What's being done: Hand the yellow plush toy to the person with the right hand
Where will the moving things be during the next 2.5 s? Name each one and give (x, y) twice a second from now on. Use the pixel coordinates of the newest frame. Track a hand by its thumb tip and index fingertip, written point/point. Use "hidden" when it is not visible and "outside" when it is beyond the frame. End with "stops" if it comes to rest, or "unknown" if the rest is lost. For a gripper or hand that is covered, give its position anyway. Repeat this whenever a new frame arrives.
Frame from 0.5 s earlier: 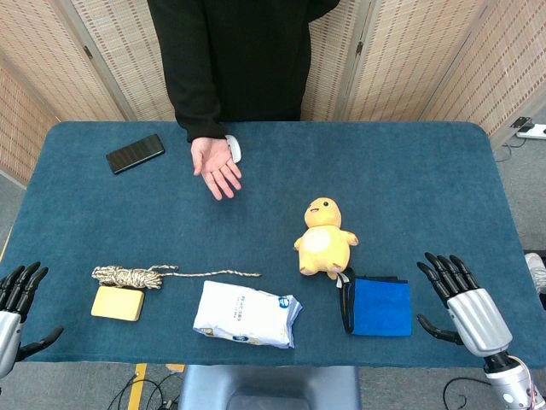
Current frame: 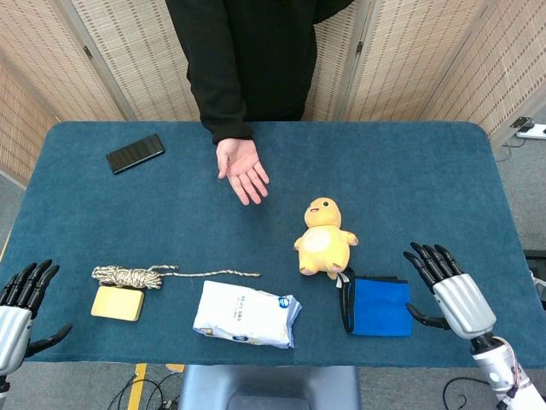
yellow plush toy: (325, 238) (325, 238) (317, 226) (308, 205) (263, 178) (258, 178)
left robot hand: (72, 325)/(58, 266) (63, 329)/(45, 268) (60, 330)/(41, 269) (61, 328)/(44, 268) stops
right robot hand: (407, 305)/(404, 252) (348, 280)/(340, 233) (329, 263)/(318, 214) (328, 247)/(314, 193) (278, 212)/(266, 164) (282, 223)/(276, 169)
human hand: (220, 178)/(247, 204) (222, 176)/(249, 203) (224, 178)/(251, 204) (228, 179)/(255, 205) (232, 179)/(256, 204) (238, 172)/(253, 202)

